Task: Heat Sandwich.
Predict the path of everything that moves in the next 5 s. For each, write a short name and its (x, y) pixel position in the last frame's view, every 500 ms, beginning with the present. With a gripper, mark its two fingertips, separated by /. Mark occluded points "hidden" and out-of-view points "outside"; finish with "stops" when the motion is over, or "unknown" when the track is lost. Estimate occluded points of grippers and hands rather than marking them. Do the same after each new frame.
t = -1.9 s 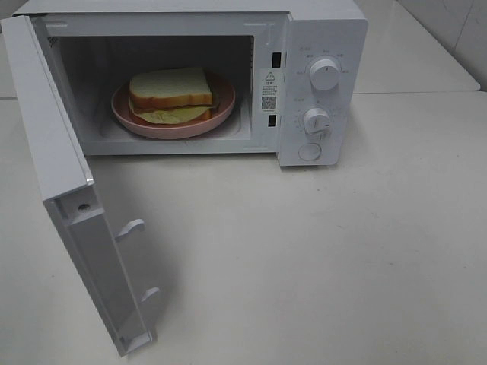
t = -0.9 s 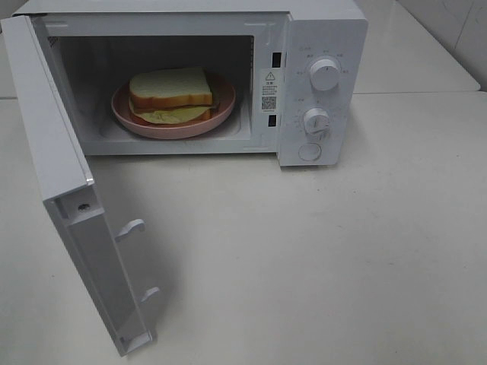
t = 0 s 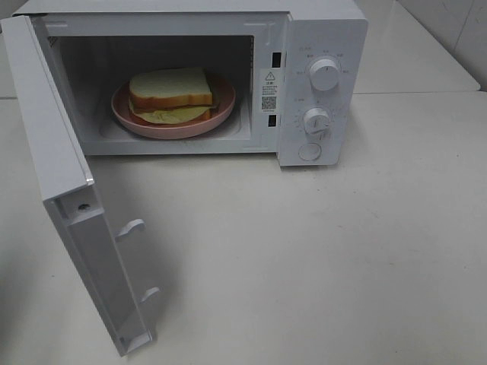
white microwave door: (74, 179) (74, 179) (74, 179) (74, 179) (118, 156) (142, 134) (151, 118) (156, 104) (157, 97) stops
left gripper: outside outside outside (11, 124)/(11, 131) (62, 121)/(65, 129) (107, 112)/(110, 119) (151, 98)/(156, 104) (176, 78)/(182, 82) (196, 69)/(204, 72) (219, 71)/(227, 73) (223, 72)/(231, 75)

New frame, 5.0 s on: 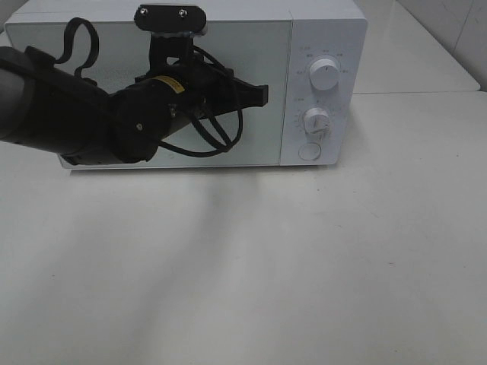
left gripper: (223, 72)/(231, 75) (225, 74)/(233, 76) (229, 65)/(238, 68) (221, 115)/(229, 119) (210, 173)/(214, 182) (144, 197)/(142, 209) (43, 203)/(42, 211) outside outside outside outside

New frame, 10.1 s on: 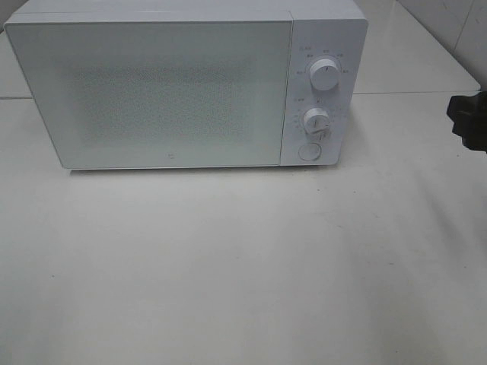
right gripper: (456, 99)/(449, 113) (443, 116)/(425, 127) (404, 143)/(370, 149) (371, 163)/(324, 165) (360, 155)/(314, 155) (352, 138)/(310, 138) (346, 130)/(304, 130) (340, 124)/(297, 125) (337, 121)/(293, 121) (335, 120)/(295, 120) (333, 119)/(298, 119)

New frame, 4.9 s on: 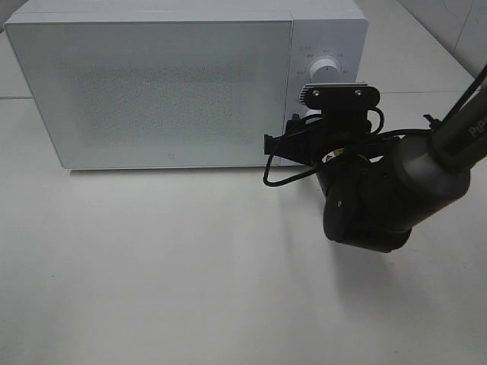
right gripper: (334, 119)/(296, 119) (327, 119)/(304, 119) (327, 123)/(305, 116) (324, 129)/(310, 112) (317, 132)/(316, 109) (312, 132)/(320, 109) (311, 132)/(322, 109) (309, 138)/(320, 108) (301, 163)/(310, 100) (301, 172)/(308, 103) (304, 179)/(287, 122)

